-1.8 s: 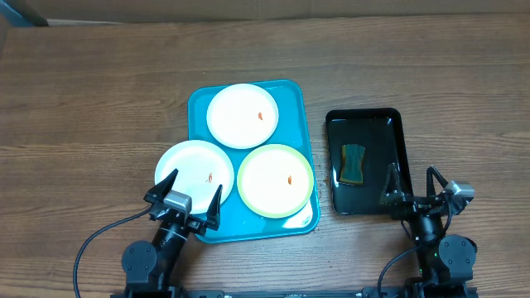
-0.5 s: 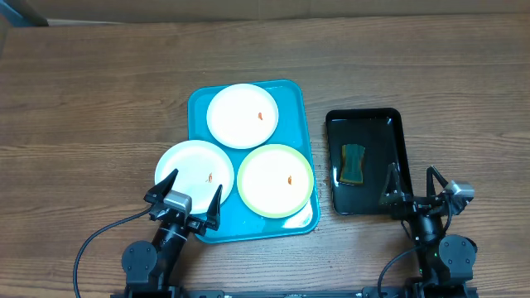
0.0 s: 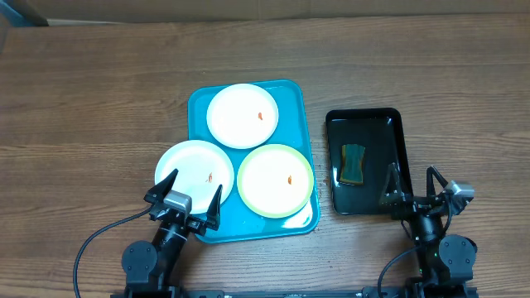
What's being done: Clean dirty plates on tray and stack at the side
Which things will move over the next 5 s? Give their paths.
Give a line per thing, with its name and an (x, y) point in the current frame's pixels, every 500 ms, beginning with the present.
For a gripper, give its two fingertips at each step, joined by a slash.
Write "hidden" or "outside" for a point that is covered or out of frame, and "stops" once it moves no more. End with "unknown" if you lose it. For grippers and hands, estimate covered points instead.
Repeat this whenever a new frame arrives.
robot's left gripper: (177, 172)/(219, 186) (177, 172)/(219, 186) (177, 172)/(219, 186) (177, 172)/(219, 186) (177, 172)/(219, 186) (177, 172)/(219, 186) (177, 171)/(219, 185) (189, 167)/(229, 191) (160, 170)/(212, 196) (168, 176)/(212, 182) (180, 181)/(221, 183)
robot's right gripper: (393, 166)/(428, 169) (393, 166)/(428, 169) (393, 166)/(428, 169) (393, 166)/(428, 169) (393, 166)/(428, 169) (393, 166)/(428, 169) (393, 166)/(428, 169) (376, 173)/(405, 168) (392, 184)/(428, 170) (367, 142)/(401, 153) (354, 158)/(373, 165)

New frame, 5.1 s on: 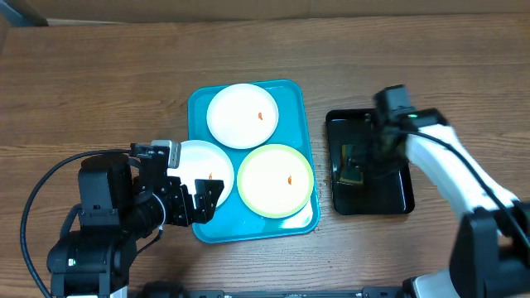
green and yellow sponge: (352, 164) (353, 166) (355, 170) (358, 173) (367, 171) (366, 169) (365, 169) (363, 172) (362, 177) (331, 171) (305, 167)
robot's left gripper: (181, 181)/(222, 184) (182, 183)/(222, 185) (182, 182)/(222, 184) (182, 182)/(222, 184) (182, 182)/(222, 184) (182, 182)/(222, 184) (182, 182)/(222, 184) (182, 182)/(222, 186) (181, 187)/(212, 187) (205, 191)/(229, 191) (219, 182)/(240, 181)
robot's right gripper: (349, 162)/(367, 168) (352, 164)/(363, 167) (357, 166)/(371, 170) (359, 170)/(363, 172) (371, 164)/(374, 164) (356, 170)/(369, 175) (368, 178)/(370, 178) (359, 165)/(370, 169) (365, 174)/(366, 174) (341, 164)/(341, 164) (308, 170)/(308, 170)

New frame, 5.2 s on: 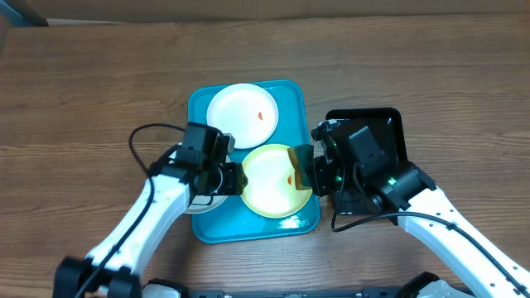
green and yellow sponge: (301, 167) (301, 167) (291, 172) (282, 178) (272, 183) (289, 180) (305, 172) (309, 163) (324, 163) (360, 170) (364, 171)
robot's left gripper: (228, 182)/(245, 182) (235, 179)/(245, 178) (242, 182)/(242, 182) (243, 182)/(243, 182) (243, 182)/(243, 182) (243, 185)/(243, 185) (245, 186)/(245, 186) (243, 188)/(243, 188) (243, 187)/(243, 187) (242, 188)/(243, 187) (237, 189)/(248, 186)
robot's right gripper: (309, 170)/(309, 170) (308, 170)/(308, 170) (301, 175)/(301, 175) (284, 185)/(284, 185) (275, 184)/(276, 184) (297, 183)/(297, 183) (318, 169)/(318, 169) (306, 152)/(306, 152) (339, 153)/(339, 153) (369, 169)/(369, 169) (365, 170)/(378, 174)

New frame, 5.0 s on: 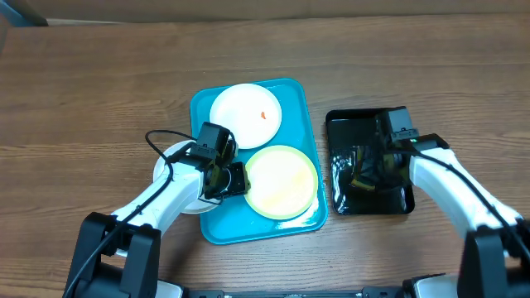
yellow-green plate: (281, 182) (282, 182) (285, 184) (288, 179) (298, 148) (323, 138) (341, 124) (349, 125) (358, 127) stops
pale blue plate: (191, 176) (187, 173) (178, 174) stops
robot's left gripper: (237, 189)/(248, 186) (240, 180)/(250, 178) (246, 184)/(255, 184) (251, 184)/(252, 184) (257, 149)/(257, 149) (287, 131)/(287, 131) (300, 112)/(300, 112) (311, 112)/(311, 112) (327, 112)/(327, 112) (332, 113)/(332, 113) (334, 114)/(334, 114)
robot's right gripper: (365, 170)/(378, 174) (367, 154)/(390, 162) (366, 155)/(390, 163) (369, 156)/(392, 165) (400, 154)/(421, 171) (398, 154)/(419, 171) (398, 154)/(419, 171) (424, 155)/(444, 178) (432, 156)/(451, 181) stops

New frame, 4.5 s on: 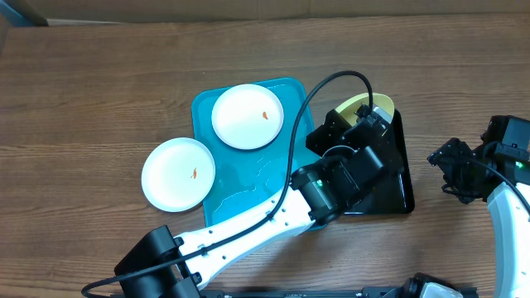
yellow-green plate: (360, 128) (358, 129) (356, 129) (354, 130) (336, 137) (265, 145) (154, 146) (111, 150) (106, 156) (105, 158) (104, 159)
robot's left gripper: (332, 113)/(332, 113) (334, 114)/(334, 114) (337, 114)/(337, 114) (337, 113)/(337, 113) (317, 131)/(317, 131) (219, 145)/(219, 145) (112, 164)/(113, 164) (82, 174)/(82, 174) (72, 189)/(84, 174) (92, 169)/(123, 142) (160, 158)/(197, 147)
robot's right gripper: (432, 156)/(451, 181) (432, 156)/(451, 181) (432, 156)/(451, 181) (432, 156)/(451, 181) (432, 158)/(451, 182) (431, 158)/(450, 182) (431, 158)/(451, 183) (430, 160)/(450, 184) (430, 162)/(450, 185) (401, 157)/(423, 173) (338, 173)/(357, 174)

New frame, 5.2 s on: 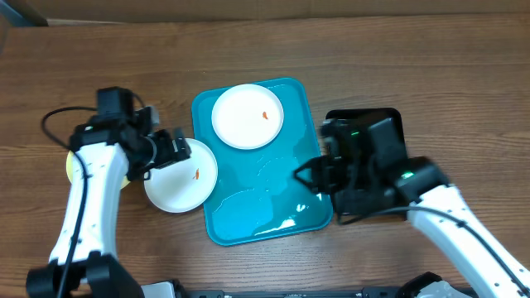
pale blue plate: (181, 175) (181, 175) (180, 175) (178, 175) (176, 173) (180, 174) (218, 177) (241, 180) stops
white plate: (248, 117) (248, 117) (248, 117) (248, 117) (248, 117) (248, 117) (263, 114) (272, 112) stops
robot's left gripper: (153, 165)/(190, 151) (135, 175)/(175, 158) (205, 168)/(227, 169) (218, 174)/(232, 176) (209, 169)/(228, 172) (215, 174)/(221, 175) (262, 173)/(263, 173) (271, 177)/(291, 180) (209, 167)/(247, 166) (203, 166)/(243, 166) (203, 166)/(242, 166)
robot's right gripper: (297, 175)/(314, 170) (254, 194)/(273, 188) (344, 143)/(369, 152) (362, 144)/(387, 155) (362, 144)/(387, 155) (361, 144)/(388, 154) (361, 144)/(388, 154) (365, 148)/(394, 159) (359, 164)/(374, 170) (369, 176)/(375, 178) (364, 177)/(376, 181)

